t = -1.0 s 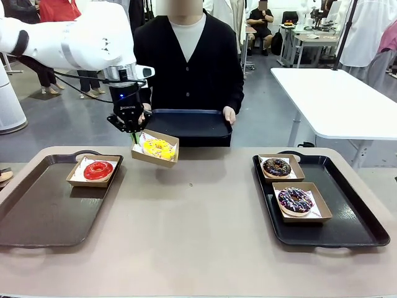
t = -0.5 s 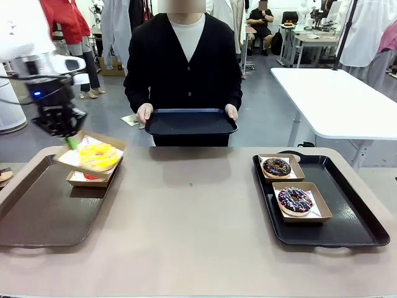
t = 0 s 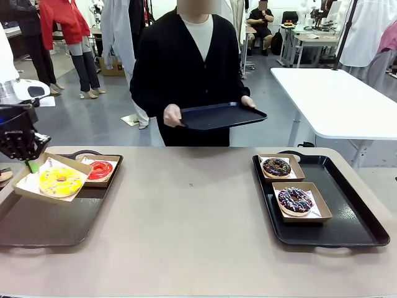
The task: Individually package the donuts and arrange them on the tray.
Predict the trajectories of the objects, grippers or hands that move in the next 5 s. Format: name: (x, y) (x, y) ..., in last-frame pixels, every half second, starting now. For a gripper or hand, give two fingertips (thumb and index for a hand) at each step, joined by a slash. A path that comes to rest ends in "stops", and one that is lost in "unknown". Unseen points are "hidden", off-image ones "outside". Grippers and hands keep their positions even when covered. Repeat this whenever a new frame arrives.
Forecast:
yellow donut in cardboard box: (53, 179) (48, 185) (48, 185) (48, 185) (43, 196) (41, 204) (42, 208) (42, 211) stops
small black tray: (220, 115) (251, 106) (269, 100) (287, 99) (314, 102) (331, 105) (335, 108) (339, 111) stops
human hand on the left: (181, 119)/(184, 126) (222, 112)/(225, 118) (251, 107)/(254, 112) (285, 107)/(287, 112) (320, 112)/(318, 117) (343, 117)/(339, 120) (348, 119)/(344, 123) (353, 122)/(350, 126) stops
human hand on the right: (254, 106)/(255, 110) (271, 94)/(273, 97) (279, 86)/(275, 90) (285, 86)/(282, 90) (299, 91)/(300, 91) (310, 94)/(313, 93) (315, 96)/(317, 94) (320, 98)/(322, 96) stops
robot's left gripper: (35, 170)/(34, 170) (28, 177)/(28, 177) (28, 177)/(28, 177) (28, 177)/(27, 177) (19, 186)/(19, 186) (26, 200)/(26, 200) (35, 200)/(12, 203) (36, 201)/(12, 204) (35, 193)/(9, 198) outside outside

